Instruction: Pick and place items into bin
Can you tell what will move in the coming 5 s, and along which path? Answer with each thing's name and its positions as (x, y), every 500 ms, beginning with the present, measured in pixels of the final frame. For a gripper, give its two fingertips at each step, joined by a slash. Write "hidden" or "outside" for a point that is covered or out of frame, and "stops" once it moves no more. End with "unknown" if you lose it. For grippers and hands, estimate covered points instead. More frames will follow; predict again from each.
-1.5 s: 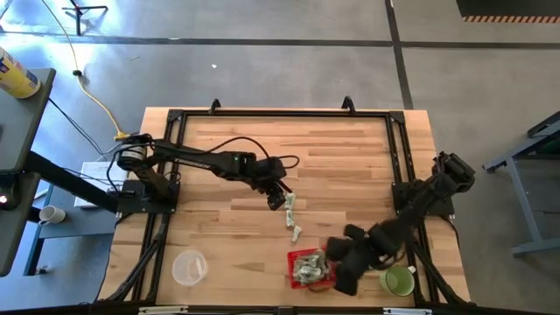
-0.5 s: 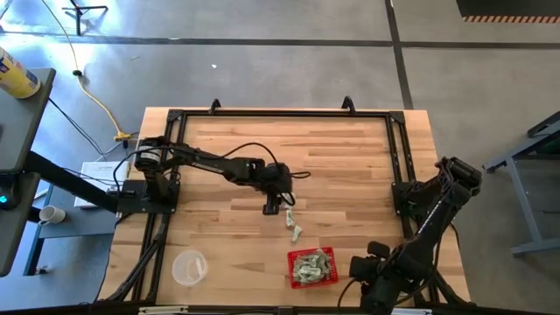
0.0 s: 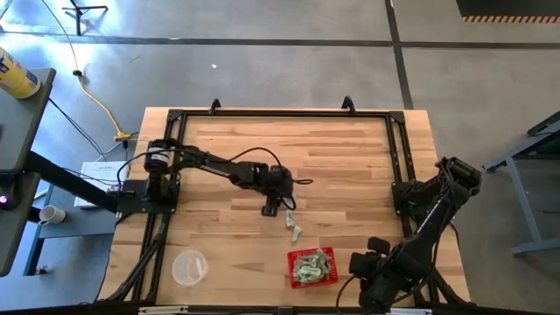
robot's left gripper: (285, 191)/(283, 202) (288, 196)/(288, 197) (291, 188)/(291, 196) (293, 186)/(295, 201) (293, 193)/(294, 202) (296, 194)/(296, 195) (300, 244)/(300, 244) (299, 275)/(299, 276) (299, 272)/(299, 285) (274, 215)/(274, 230) (258, 192)/(259, 203)
robot's right gripper: (362, 282)/(364, 270) (362, 281)/(364, 270) (362, 279)/(364, 268) (363, 274)/(365, 262) (364, 271)/(366, 260) (364, 272)/(367, 261) (365, 274)/(367, 263) (361, 275)/(363, 264) (358, 284)/(359, 272) (353, 265)/(355, 254) (319, 222)/(319, 212)

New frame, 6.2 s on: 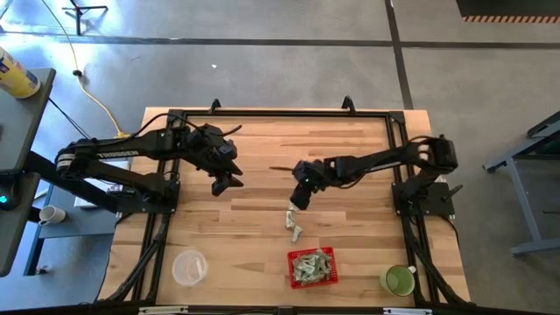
pale green wrapped packet: (295, 202) hidden hidden hidden (319, 247) (308, 270) (303, 272) (298, 274) stops
robot's left gripper: (242, 174)/(243, 185) (242, 173)/(243, 184) (242, 173)/(243, 184) (242, 173)/(243, 184) (250, 175)/(251, 186) (256, 187)/(259, 196) (256, 187)/(259, 197) (256, 187)/(259, 196) (255, 186)/(258, 195) (270, 200)/(268, 212) (287, 210)/(281, 223)
robot's right gripper: (294, 192)/(298, 185) (293, 204)/(298, 197) (293, 205)/(297, 200) (300, 212)/(300, 212) (326, 255)/(326, 254) (326, 270)/(326, 265) (318, 271)/(317, 261) (312, 277)/(310, 267) (312, 279)/(310, 269) (310, 268)/(308, 257) (335, 257)/(338, 247)

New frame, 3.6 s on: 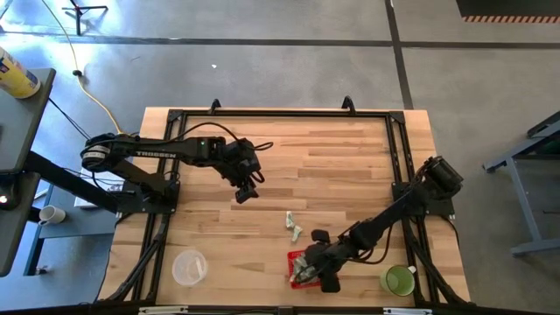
pale green wrapped packet: (290, 220) (290, 220) (290, 220) (290, 220) hidden hidden hidden (312, 276) (311, 278) stops
robot's left gripper: (255, 187)/(258, 197) (255, 186)/(258, 196) (277, 207)/(273, 220) (290, 211)/(284, 223) (298, 218)/(289, 228) (289, 212)/(286, 216) (313, 222)/(313, 222) (309, 274)/(308, 275) (312, 261)/(307, 272) (277, 217)/(271, 233) (245, 185)/(247, 199)
robot's right gripper: (311, 275)/(309, 265) (309, 279)/(307, 269) (311, 270)/(310, 259) (339, 253)/(343, 243) (352, 247)/(356, 238) (349, 245)/(354, 235) (354, 230)/(360, 221) (369, 231)/(375, 222) (364, 238)/(369, 230) (336, 222)/(341, 214) (301, 216)/(299, 206)

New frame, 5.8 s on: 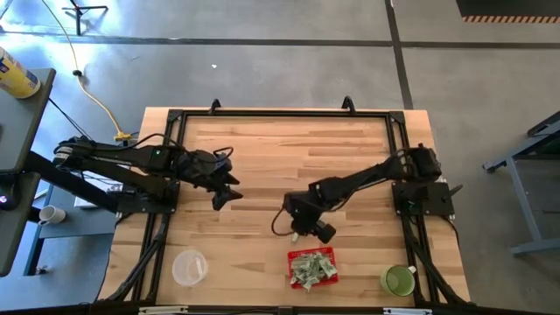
pale green wrapped packet: (297, 234) hidden hidden hidden hidden hidden (301, 264) stops
robot's left gripper: (239, 183)/(243, 196) (239, 183)/(243, 196) (239, 183)/(243, 197) (240, 183)/(243, 197) (240, 183)/(243, 197) (239, 185)/(243, 198) (247, 194)/(243, 208) (216, 176)/(208, 190) (212, 179)/(205, 195) (216, 185)/(211, 199) (216, 186)/(211, 200)
robot's right gripper: (304, 235)/(297, 228) (297, 239)/(290, 232) (299, 232)/(296, 228) (294, 217)/(294, 217) (317, 258)/(317, 258) (323, 263)/(321, 257) (332, 243)/(331, 235) (357, 205)/(356, 199) (370, 189)/(367, 183) (358, 195)/(358, 189) (359, 196)/(358, 190)

